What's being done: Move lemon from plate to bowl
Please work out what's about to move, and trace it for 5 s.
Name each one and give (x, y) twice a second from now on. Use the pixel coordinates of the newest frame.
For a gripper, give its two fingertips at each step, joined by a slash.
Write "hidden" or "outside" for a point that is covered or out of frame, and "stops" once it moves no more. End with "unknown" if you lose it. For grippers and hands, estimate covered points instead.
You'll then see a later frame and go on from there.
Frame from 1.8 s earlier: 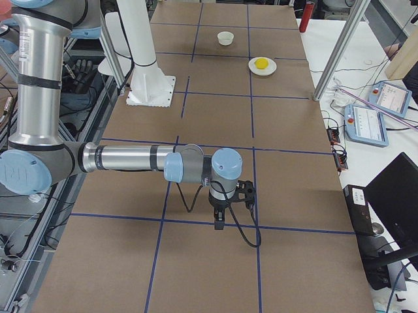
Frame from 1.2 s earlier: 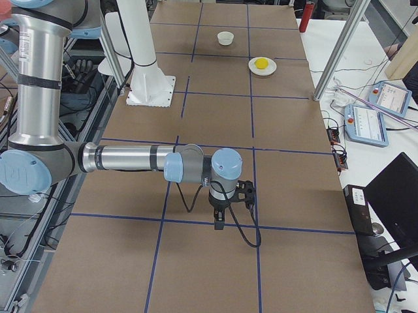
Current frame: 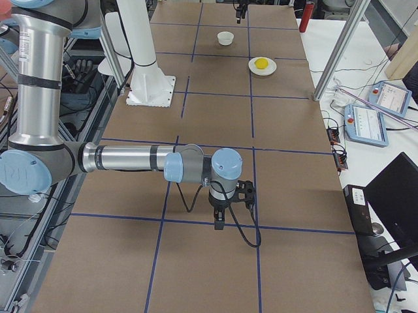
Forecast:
yellow lemon: (261, 63) (261, 63) (261, 63) (261, 63) (261, 63) (262, 59) (257, 49) (237, 36) (226, 31) (225, 35) (225, 37)
right gripper: (238, 23)/(243, 18) (248, 42)/(252, 36) (256, 58)/(261, 52) (257, 62)/(261, 56) (258, 66)/(262, 60) (259, 64)/(263, 58) (254, 54)/(257, 49) (235, 41)/(237, 36) (224, 34)/(226, 29) (224, 35)/(226, 30) (225, 30)/(227, 25)

